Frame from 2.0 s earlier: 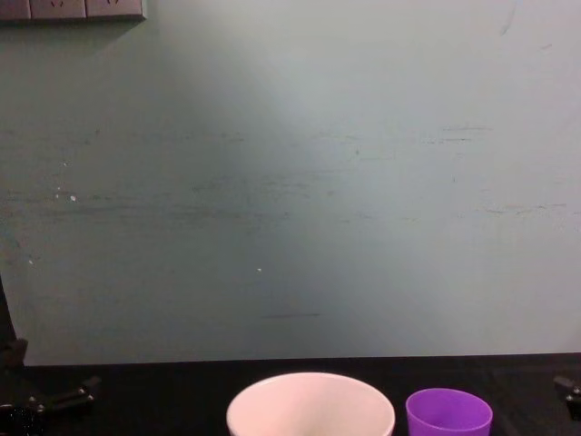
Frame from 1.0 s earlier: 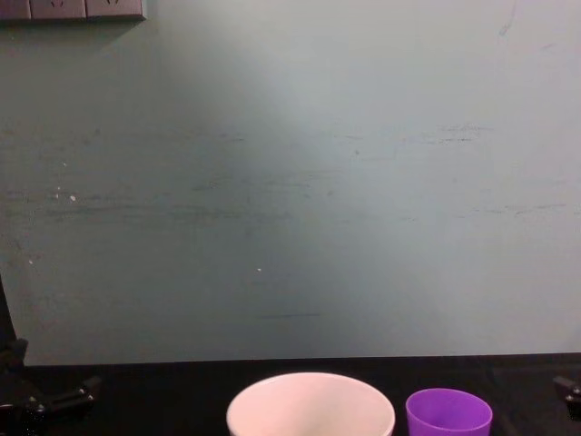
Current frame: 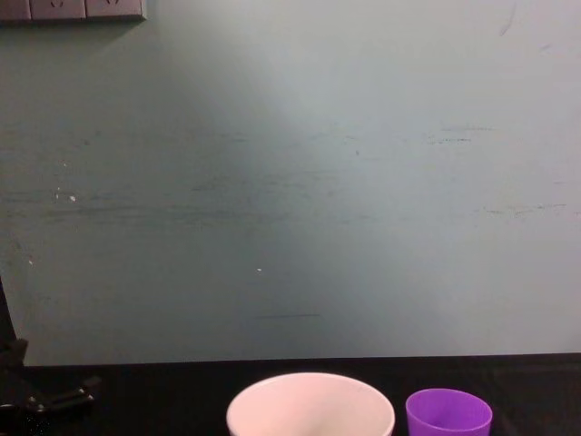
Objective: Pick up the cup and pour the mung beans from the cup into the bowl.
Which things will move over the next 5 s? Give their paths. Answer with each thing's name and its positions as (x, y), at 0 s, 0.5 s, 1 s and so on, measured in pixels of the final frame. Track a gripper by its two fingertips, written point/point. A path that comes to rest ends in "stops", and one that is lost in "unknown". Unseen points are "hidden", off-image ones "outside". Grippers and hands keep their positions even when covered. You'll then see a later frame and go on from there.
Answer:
purple plastic cup: (448, 425) (448, 425) (448, 425) (448, 425) (461, 401) (484, 341) stops
robot's right gripper: outside outside/(501, 422) outside/(459, 418) outside/(452, 414) (420, 402)/(457, 375) (443, 327)/(482, 308) stops

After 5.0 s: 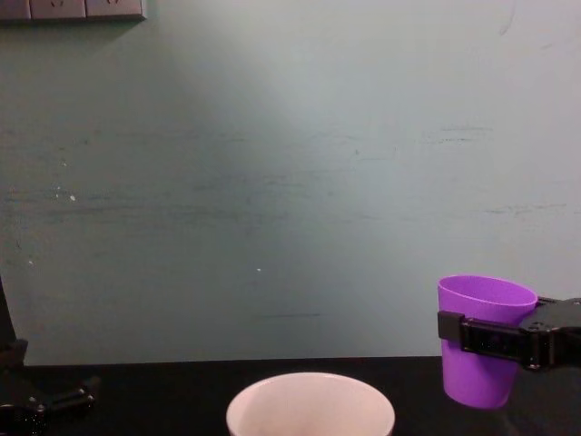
purple plastic cup: (484, 341) (484, 341) (484, 341) (484, 341) (484, 341) (484, 341) (480, 337) (447, 313) (398, 306) (362, 321) (352, 332)
robot's right gripper: (443, 326)/(483, 307) (443, 326)/(483, 307) (443, 326)/(483, 307) (443, 326)/(483, 307) (443, 326)/(483, 307) (443, 326)/(483, 307) (442, 325)/(481, 305) (415, 322)/(448, 276) (378, 336)/(389, 271) (354, 351)/(350, 283) (351, 368)/(338, 301)

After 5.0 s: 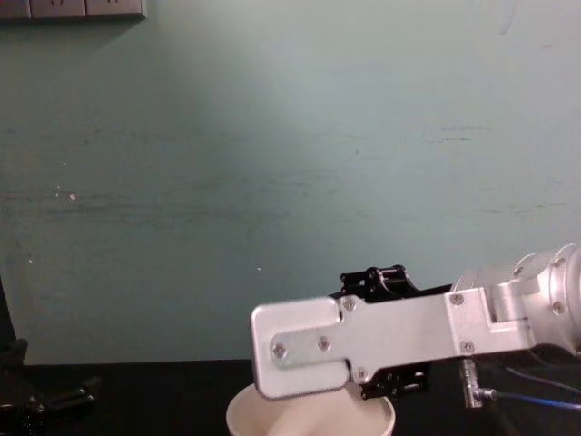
purple plastic cup: (352, 332) (348, 333) (348, 333) (349, 332) (348, 332) (347, 331) (346, 331) (345, 327) (344, 320) (343, 313) (342, 309)
robot's right gripper: (351, 368)/(338, 301) (347, 370)/(327, 305) (350, 372)/(325, 309) (351, 370)/(327, 306) (349, 371)/(325, 307) (350, 371)/(325, 307) (349, 371)/(323, 307) (348, 367)/(322, 304) (348, 357)/(318, 297) (350, 343)/(314, 287) (351, 339)/(309, 289)

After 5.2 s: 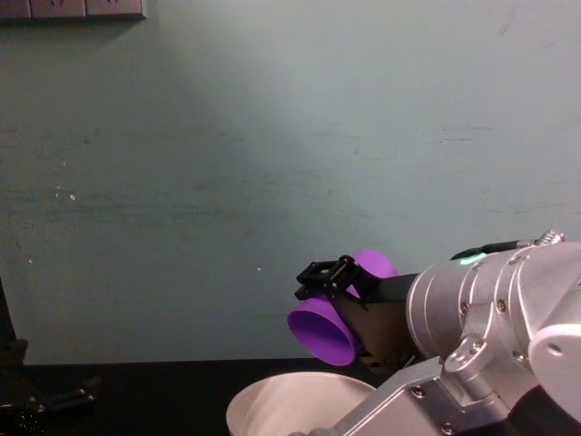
purple plastic cup: (341, 309) (359, 277) (413, 227) (463, 266) (476, 331) (476, 349) (475, 369) (475, 390) (474, 411) (474, 424) (474, 424)
robot's right gripper: (350, 340)/(307, 290) (350, 330)/(312, 276) (394, 238)/(415, 173) (427, 260)/(470, 223) (436, 352)/(481, 328) (436, 351)/(481, 327) (431, 363)/(476, 341) (429, 414)/(472, 389) (428, 423)/(484, 393) (425, 359)/(489, 333) (480, 318)/(547, 299)

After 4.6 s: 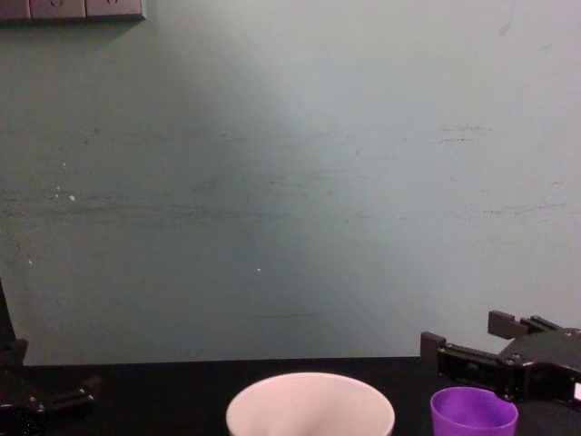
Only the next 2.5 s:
robot's right gripper: (424, 349)/(489, 324) (513, 312)/outside (547, 385)/outside (546, 404)/outside stops

